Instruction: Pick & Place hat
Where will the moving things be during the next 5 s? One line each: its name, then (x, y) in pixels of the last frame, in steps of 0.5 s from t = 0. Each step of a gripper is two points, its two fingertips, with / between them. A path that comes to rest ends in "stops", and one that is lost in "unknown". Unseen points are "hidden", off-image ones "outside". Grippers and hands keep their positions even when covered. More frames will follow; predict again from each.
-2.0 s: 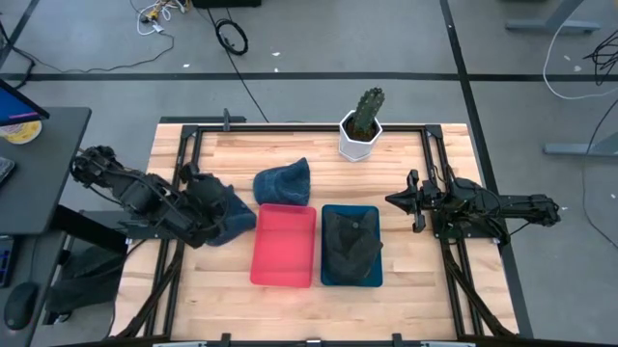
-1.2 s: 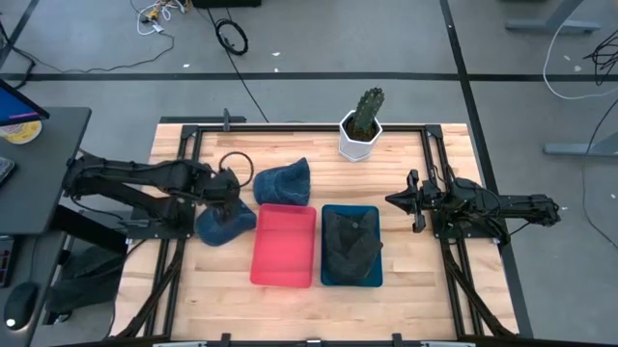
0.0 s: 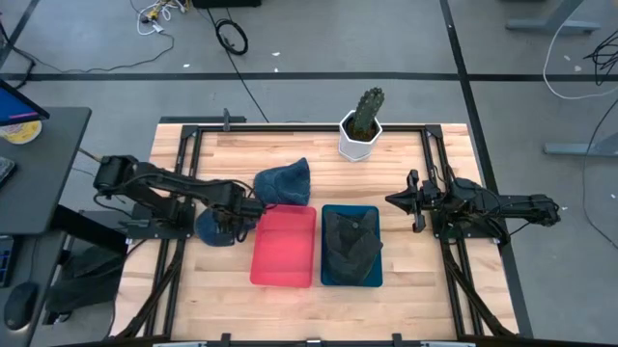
blue denim cap: (224, 221) (220, 223) (237, 219) (272, 227) (282, 240) (282, 243) stops
robot's left gripper: (227, 220)/(227, 230) (223, 225)/(223, 225) (239, 220)/(239, 220) (273, 230)/(273, 230) (284, 243)/(284, 243) (285, 239)/(285, 239) (283, 243)/(283, 244) (281, 243)/(284, 250) (284, 232)/(287, 243) (276, 198)/(280, 209) (278, 159)/(288, 165)

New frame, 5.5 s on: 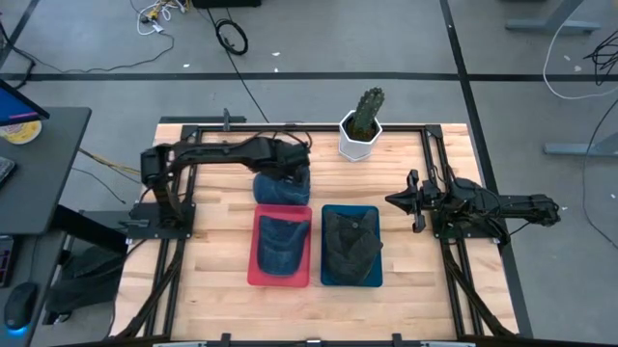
blue denim cap: (284, 184) (281, 183) (279, 182) (278, 175) (282, 172) (287, 201) (286, 245) (285, 247) (285, 250) (284, 253) (283, 247)
robot's left gripper: (281, 173)/(291, 176) (279, 179)/(289, 181) (281, 182)/(284, 183) (275, 169)/(275, 170) (284, 155)/(284, 155) (291, 188)/(291, 188) (292, 224)/(292, 224) (292, 237)/(292, 237) (289, 241)/(289, 241) (296, 242)/(295, 243) (288, 235)/(284, 245)

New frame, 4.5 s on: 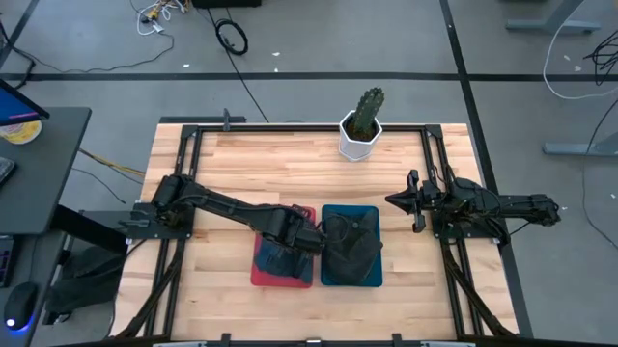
robot's left gripper: (296, 242)/(295, 243) (288, 235)/(284, 245) (287, 229)/(285, 244) (312, 227)/(311, 242) (320, 229)/(317, 244) (288, 207)/(287, 221) (251, 198)/(250, 212) (237, 196)/(234, 210) (238, 200)/(234, 215) (240, 211)/(236, 226) (241, 210)/(236, 225)

